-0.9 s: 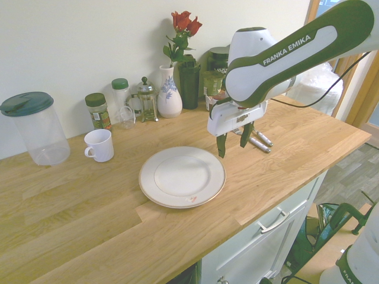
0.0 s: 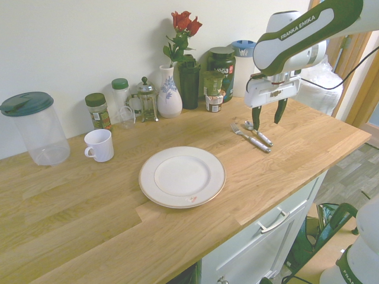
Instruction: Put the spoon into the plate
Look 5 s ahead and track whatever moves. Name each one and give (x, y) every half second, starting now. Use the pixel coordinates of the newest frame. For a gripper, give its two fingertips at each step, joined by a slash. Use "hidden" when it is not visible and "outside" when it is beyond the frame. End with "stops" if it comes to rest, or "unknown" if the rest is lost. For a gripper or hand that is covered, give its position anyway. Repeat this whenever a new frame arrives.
spoon with white handle: (259, 134) (259, 134) (259, 134) (260, 133) (260, 133) (253, 115) (215, 116) (179, 154) (180, 169) (179, 173) (179, 173)
gripper: (276, 122)/(259, 128) (283, 129)/(266, 135) (279, 133)/(263, 138) (273, 135)/(264, 138) (267, 136)/(264, 137) (262, 122)/(261, 122) (217, 122)/(216, 123) (187, 156)/(186, 157) (189, 171)/(188, 172) (189, 176)/(188, 176) (190, 175)/(189, 176)

